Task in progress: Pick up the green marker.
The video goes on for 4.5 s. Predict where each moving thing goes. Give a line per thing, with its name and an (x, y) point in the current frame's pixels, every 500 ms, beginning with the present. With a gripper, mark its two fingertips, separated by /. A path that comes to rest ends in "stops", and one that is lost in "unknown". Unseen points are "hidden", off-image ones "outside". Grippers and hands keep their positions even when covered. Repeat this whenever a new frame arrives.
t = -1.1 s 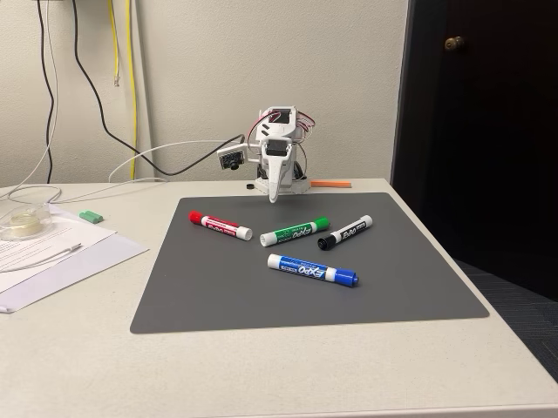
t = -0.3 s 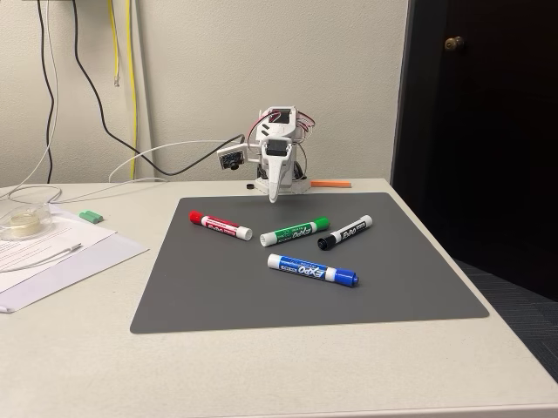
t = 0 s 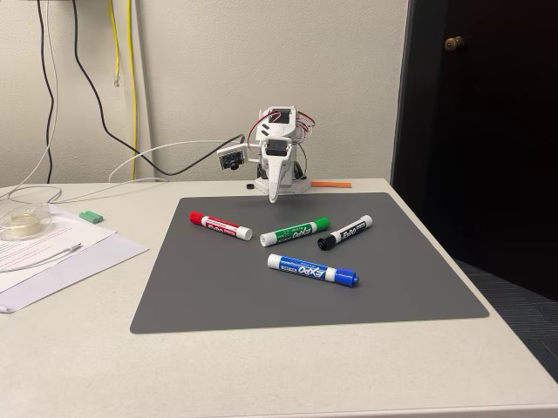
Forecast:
green marker: (295, 232) (295, 232) (295, 232) (295, 232) (295, 232) (295, 232) (296, 232) (291, 215) (283, 174) (275, 133)
white robot gripper: (273, 202)/(273, 199) (273, 202)/(273, 199) (272, 199)/(272, 198) (280, 209)/(279, 207) (287, 217)/(283, 215) (297, 226)/(287, 222) (304, 236)/(293, 228) (298, 219)/(291, 214) (288, 174)/(284, 176) (278, 129)/(278, 137)

